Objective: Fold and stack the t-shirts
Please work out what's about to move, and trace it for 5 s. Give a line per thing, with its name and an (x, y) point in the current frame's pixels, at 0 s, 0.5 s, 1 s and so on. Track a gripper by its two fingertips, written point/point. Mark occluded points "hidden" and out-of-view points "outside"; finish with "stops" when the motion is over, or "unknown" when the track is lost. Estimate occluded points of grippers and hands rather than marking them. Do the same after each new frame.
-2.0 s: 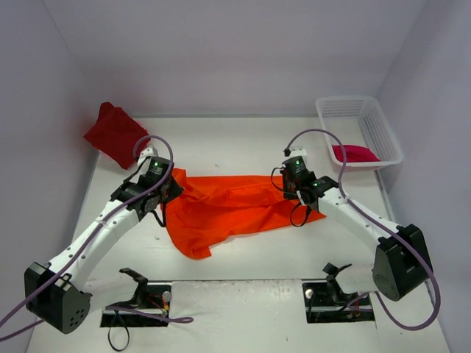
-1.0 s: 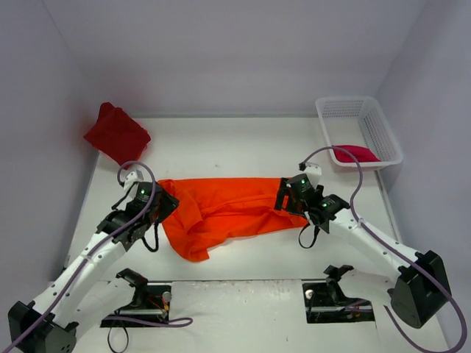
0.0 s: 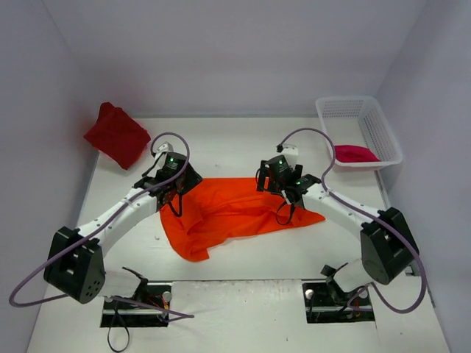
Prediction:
robot's left gripper: (191, 183)/(199, 177) (196, 186)/(205, 180) (196, 192)/(205, 186) (194, 194)/(202, 187) (193, 200)/(201, 194) (193, 207)/(202, 202) (187, 212)/(196, 207) (208, 185)/(217, 180) (210, 196)/(219, 191) (209, 200)/(218, 196) (196, 202)/(205, 197)
robot's right gripper: (262, 184)/(284, 186) (256, 185)/(277, 186) (256, 186)/(275, 189) (255, 192)/(273, 196) stops

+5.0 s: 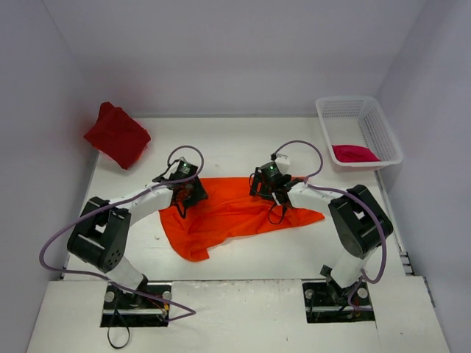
orange t-shirt: (228, 210) (228, 210) (228, 210) (228, 210) (228, 210) (228, 210) (229, 212) (225, 216) (221, 221) (223, 218) (218, 222)
robot's left gripper: (197, 202)/(206, 197) (182, 206)/(190, 200) (167, 209)/(176, 203) (169, 208)/(177, 202) (178, 195)/(186, 189) (220, 201)/(229, 197) (224, 205)/(232, 201) (218, 210)/(227, 206) (212, 215)/(221, 211) (215, 211)/(224, 207) (210, 215)/(219, 211)
robot's right gripper: (254, 191)/(272, 195) (254, 191)/(272, 195) (253, 191)/(272, 195) (253, 192)/(271, 196) (253, 192)/(271, 196) (253, 192)/(271, 196) (256, 194)/(274, 198) (265, 192)/(284, 197) (266, 193)/(284, 198) (252, 201)/(271, 205) (269, 203)/(289, 208)

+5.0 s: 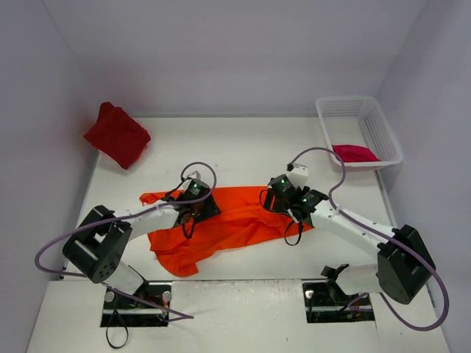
robot's left gripper: (210, 215)/(219, 211) (210, 217)/(218, 214) (208, 218)/(217, 214) (205, 219)/(214, 216) (201, 222)/(210, 218) stops
robot's right gripper: (269, 203)/(289, 208) (269, 207)/(288, 212) (275, 215)/(288, 219) (281, 217)/(282, 217) (274, 204)/(275, 204) (273, 191)/(274, 191) (280, 203)/(281, 203) (273, 206)/(290, 208) (279, 211)/(293, 215) (277, 218)/(289, 222) (272, 226)/(284, 229)

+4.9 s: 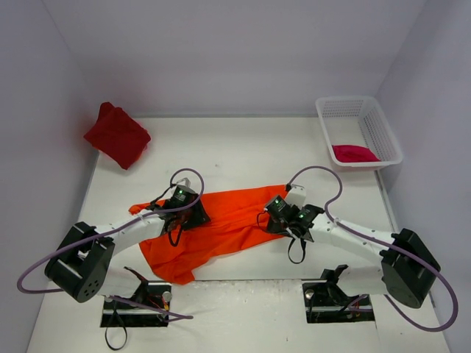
robot's right gripper: (272, 226)/(284, 229) (275, 228)/(282, 230) (281, 227)/(283, 227) (279, 206)/(280, 206) (291, 199)/(292, 199) (289, 185)/(290, 185) (290, 187)/(291, 187) (292, 199)/(293, 199) (289, 210)/(293, 211) (280, 210)/(301, 216) (278, 201)/(297, 205)

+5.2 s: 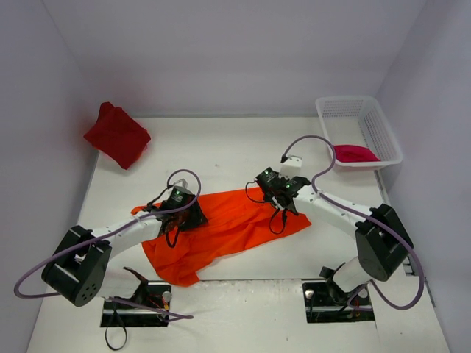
orange t-shirt: (213, 227) (213, 227) (213, 228) (211, 229) (211, 229) (214, 222) (216, 213) (212, 210) (209, 207) stops
robot's left gripper: (196, 224)/(205, 220) (196, 224)/(205, 220) (196, 224)/(205, 220) (194, 226)/(203, 222) (194, 226)/(203, 222) (200, 214)/(210, 210) (195, 201)/(204, 198) (191, 195)/(200, 192) (183, 184)/(192, 180) (173, 218)/(182, 213) (170, 232)/(179, 227)
robot's right gripper: (276, 195)/(295, 199) (275, 206)/(293, 209) (262, 231)/(279, 233) (255, 222)/(272, 224) (242, 223)/(260, 222) (240, 222)/(258, 222) (242, 219)/(260, 219) (242, 219)/(260, 218) (246, 219)/(264, 219) (274, 197)/(292, 202) (286, 202)/(302, 208)

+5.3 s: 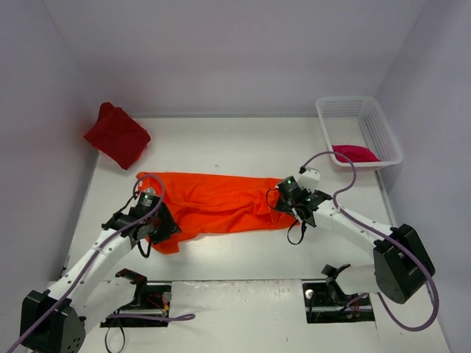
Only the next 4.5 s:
robot's left gripper: (170, 236)/(179, 230) (177, 246)/(187, 242) (178, 249)/(187, 243) (174, 247)/(183, 241) (165, 247)/(173, 242) (165, 249)/(173, 244) (167, 247)/(176, 242) (172, 245)/(174, 244) (173, 242)/(175, 241) (173, 238)/(174, 237)

